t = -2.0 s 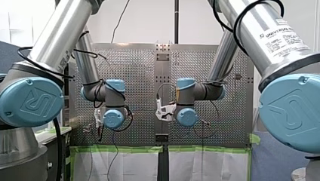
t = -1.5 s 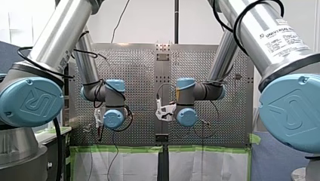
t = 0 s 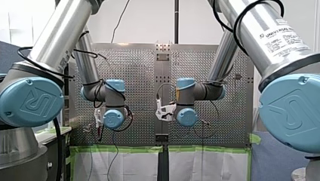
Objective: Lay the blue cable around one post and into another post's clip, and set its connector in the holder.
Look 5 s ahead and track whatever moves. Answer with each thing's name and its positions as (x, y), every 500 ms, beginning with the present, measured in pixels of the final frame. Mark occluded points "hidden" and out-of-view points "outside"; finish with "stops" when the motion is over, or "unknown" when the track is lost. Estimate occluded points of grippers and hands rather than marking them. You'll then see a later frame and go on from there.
blue cable: (125, 120) (126, 122) (126, 122) (124, 128) (123, 126) (123, 123) (122, 115) (121, 106) (117, 96) (113, 86) (110, 79)
robot's left gripper: (126, 110) (126, 110) (126, 110) (128, 116) (126, 116) (125, 109) (124, 100) (123, 90) (116, 84) (113, 73) (106, 62)
robot's right gripper: (173, 107) (175, 116) (175, 117) (175, 117) (175, 119) (176, 108) (175, 92) (173, 82) (174, 63) (172, 55) (171, 53)

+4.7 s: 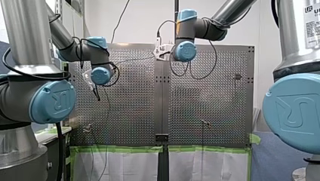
blue cable: (112, 82) (109, 77) (106, 72) (105, 66) (104, 61) (102, 59) (100, 59) (98, 60) (96, 62) (94, 65) (94, 67)
robot's left gripper: (112, 67) (102, 61) (102, 54) (101, 47) (98, 40) (95, 36) (92, 36) (89, 36) (85, 39) (87, 44) (87, 45)
robot's right gripper: (172, 55) (169, 51) (166, 49) (163, 49) (161, 45) (159, 42) (155, 42) (148, 44) (146, 40) (145, 43) (142, 45)

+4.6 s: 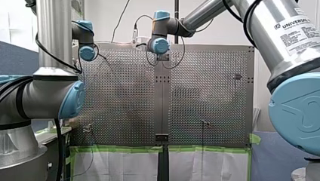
blue cable: (94, 65) (94, 67) (94, 69) (93, 70) (94, 72) (95, 73) (96, 74) (97, 75) (100, 75) (102, 76) (105, 78)
robot's left gripper: (87, 44) (87, 45) (87, 51) (87, 51) (88, 59) (91, 59) (91, 61) (91, 62) (92, 63) (93, 63) (94, 66)
robot's right gripper: (145, 44) (142, 45) (143, 43) (139, 48) (141, 52) (141, 54) (141, 56) (145, 62) (148, 69) (153, 76) (159, 84)

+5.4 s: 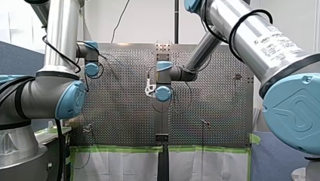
blue cable: (107, 79) (113, 82) (117, 87) (122, 92) (126, 95) (128, 96) (131, 97) (134, 97) stops
robot's right gripper: (165, 89) (176, 97) (187, 117) (201, 137) (215, 156) (222, 149) (227, 133) (236, 134) (236, 136) (233, 127) (228, 128)

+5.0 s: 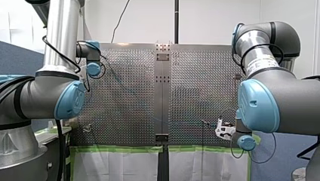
robot's left gripper: (97, 66) (97, 67) (97, 70) (91, 71) (86, 72) (86, 56) (86, 41) (89, 36) (91, 42) (92, 47) (94, 51)

